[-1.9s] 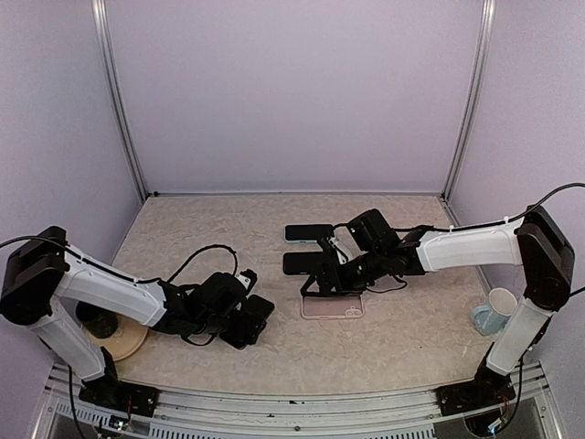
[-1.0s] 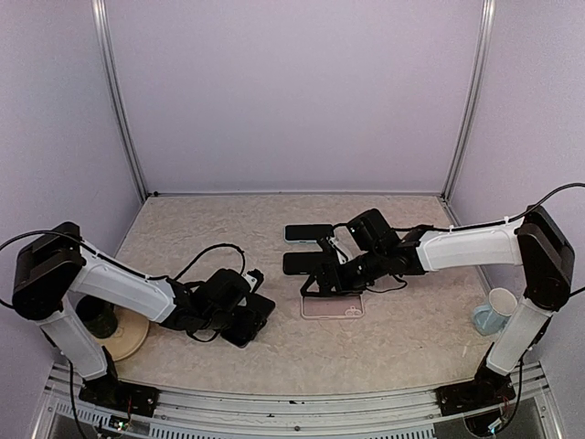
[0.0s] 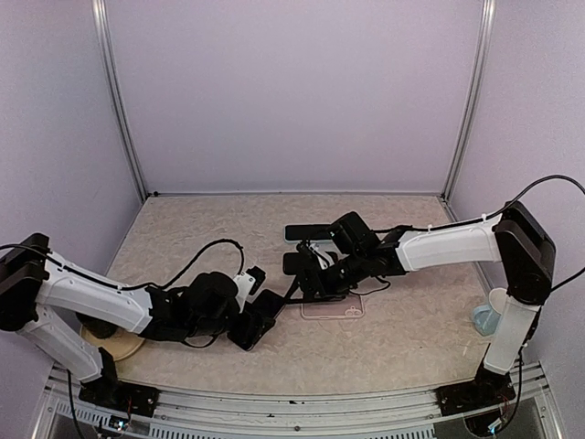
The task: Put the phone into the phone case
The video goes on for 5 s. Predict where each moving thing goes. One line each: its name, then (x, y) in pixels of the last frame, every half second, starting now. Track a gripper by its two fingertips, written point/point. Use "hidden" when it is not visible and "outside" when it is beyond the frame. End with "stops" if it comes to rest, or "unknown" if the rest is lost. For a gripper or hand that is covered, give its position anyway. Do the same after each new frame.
black phone: (256, 320) (265, 324) (269, 327) (272, 328) (282, 318) (292, 292) (294, 272) (294, 270) (291, 271) (286, 280) (286, 281)
robot's left gripper: (250, 307)/(273, 322) (258, 311)/(280, 330) (263, 314)/(284, 335) (261, 313)/(283, 335) (257, 299)/(289, 325) (243, 291)/(270, 299) (265, 291)/(282, 294) (274, 286)/(283, 287) (277, 285)/(283, 286) stops
robot's right gripper: (286, 301)/(308, 300) (280, 308)/(298, 308) (277, 316)/(285, 317) (276, 316)/(278, 316) (283, 316)/(285, 316) (306, 273)/(308, 274) (312, 264)/(313, 265) (313, 262)/(313, 262) (310, 265)/(310, 265) (305, 272)/(305, 271) (305, 273)/(304, 273)

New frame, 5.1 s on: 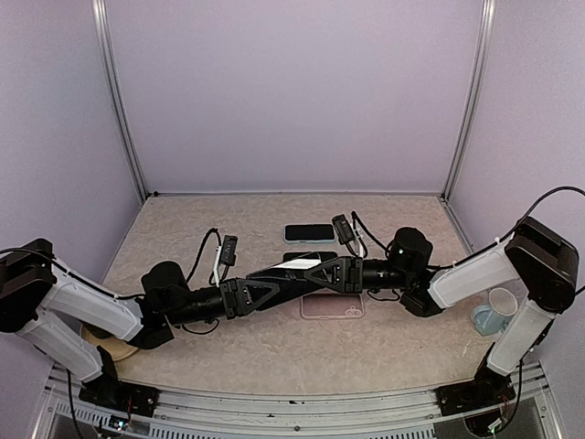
black phone: (286, 281) (291, 281) (295, 282) (300, 283) (308, 288) (316, 292) (322, 294) (322, 296) (323, 299) (327, 299) (328, 300)
robot's left gripper: (278, 287)/(278, 287) (273, 290)/(274, 290) (276, 293)/(277, 294) (291, 287)/(292, 287) (304, 294)/(305, 293) (306, 301)/(308, 301) (313, 295)/(315, 294) (313, 298)/(315, 296) (315, 300)/(317, 299) (318, 301)/(320, 299) (319, 302)/(321, 300)
robot's right gripper: (305, 275)/(304, 274) (306, 277)/(311, 277) (321, 264)/(338, 264) (336, 266)/(359, 269) (346, 276)/(371, 283) (351, 286)/(375, 294) (346, 292)/(369, 300) (345, 298)/(368, 305) (342, 299)/(364, 306) stops

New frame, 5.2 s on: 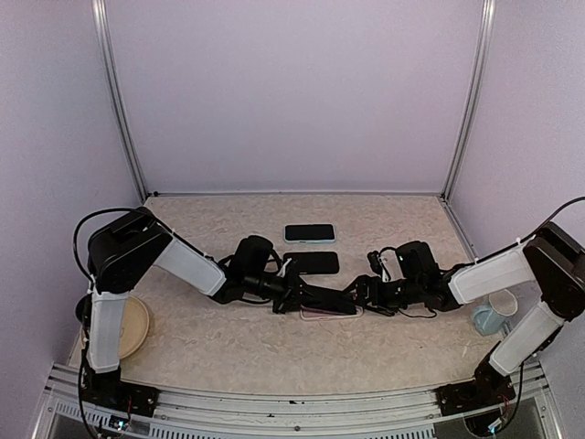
robot's right gripper: (339, 297)/(361, 305) (337, 296)/(358, 304) (333, 296)/(355, 303) (332, 297)/(353, 302) (331, 299)/(354, 302) (333, 300)/(354, 304) (336, 296)/(356, 303) (338, 290)/(356, 298) (335, 292)/(345, 300) (334, 294)/(343, 303) (333, 296)/(339, 304)

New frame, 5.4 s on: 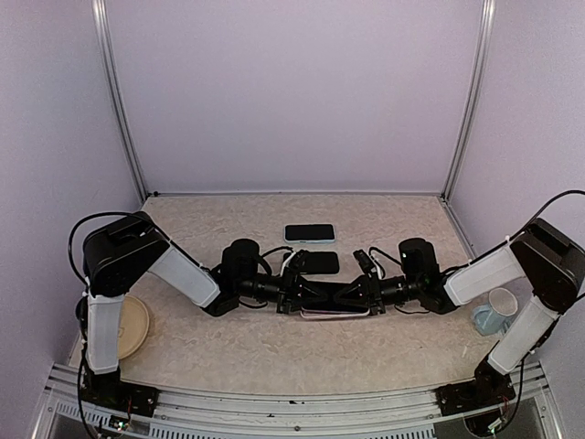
black phone: (335, 298) (332, 299) (331, 299) (330, 296) (330, 295) (331, 295) (333, 294) (338, 296) (341, 304) (340, 309) (339, 309)
robot's left gripper: (326, 301)/(327, 299) (325, 302)/(327, 297) (324, 300)/(327, 294) (322, 295)/(326, 287) (318, 294)/(323, 285) (311, 288)/(316, 278) (301, 284)/(307, 275) (297, 289)/(302, 279) (305, 294)/(306, 284) (311, 304)/(312, 296) (312, 303)/(312, 299)
robot's right gripper: (334, 299)/(338, 305) (333, 300)/(336, 305) (333, 300)/(335, 303) (333, 297)/(334, 299) (334, 296)/(335, 298) (335, 295)/(335, 296) (337, 295)/(337, 296) (341, 297)/(341, 298) (346, 305)/(346, 305) (345, 310)/(345, 310) (345, 310)/(345, 309)

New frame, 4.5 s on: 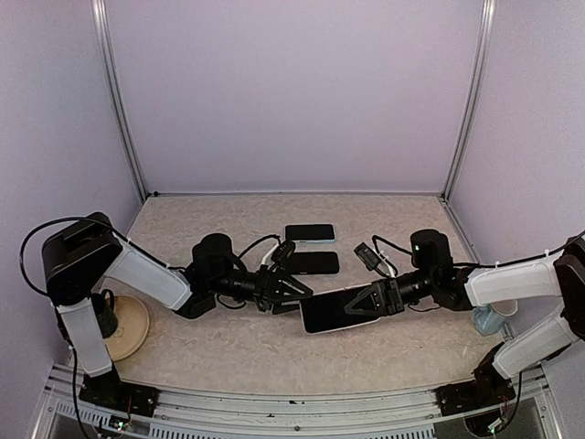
black phone: (340, 309) (339, 309) (339, 309) (337, 305) (339, 295) (340, 289) (339, 289) (340, 288) (339, 290) (335, 295) (330, 299)
pink phone case: (340, 309) (339, 310) (339, 309) (337, 305) (339, 295) (340, 289) (339, 289) (340, 288) (339, 290) (335, 295) (330, 299)
robot's left gripper: (310, 303)/(311, 295) (312, 303)/(312, 299) (312, 300)/(312, 298) (308, 298)/(310, 295) (308, 297)/(311, 292) (312, 300)/(314, 296) (311, 301)/(313, 298) (312, 300)/(313, 299) (303, 296)/(306, 289) (280, 276)/(288, 268) (270, 277)/(283, 270)
robot's right gripper: (345, 310)/(345, 309) (345, 310)/(345, 309) (345, 310)/(344, 309) (341, 306)/(341, 306) (344, 296)/(344, 295) (345, 291)/(345, 290) (345, 290)/(345, 289) (346, 289)/(346, 289) (345, 288)/(346, 287) (341, 297)/(341, 298) (334, 298)/(335, 299)

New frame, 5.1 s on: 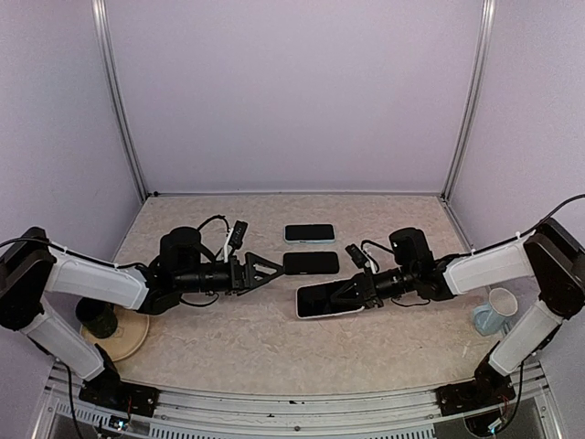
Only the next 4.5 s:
black phone: (329, 299) (321, 297) (314, 296) stops
pink phone case: (329, 300) (321, 299) (314, 298) stops
robot's left gripper: (269, 277)/(282, 270) (265, 279)/(279, 271) (263, 282)/(278, 275) (263, 282)/(277, 274) (262, 282)/(277, 273) (262, 284)/(275, 275) (262, 284)/(275, 275) (262, 284)/(275, 275) (261, 284)/(274, 276) (232, 262)/(254, 257)
robot's right gripper: (332, 299)/(334, 300) (322, 299)/(323, 300) (314, 292)/(315, 294) (312, 294)/(316, 298) (310, 294)/(318, 301) (313, 295)/(324, 302) (320, 290)/(333, 297) (326, 289)/(340, 295) (334, 286)/(353, 291) (345, 269)/(375, 268)

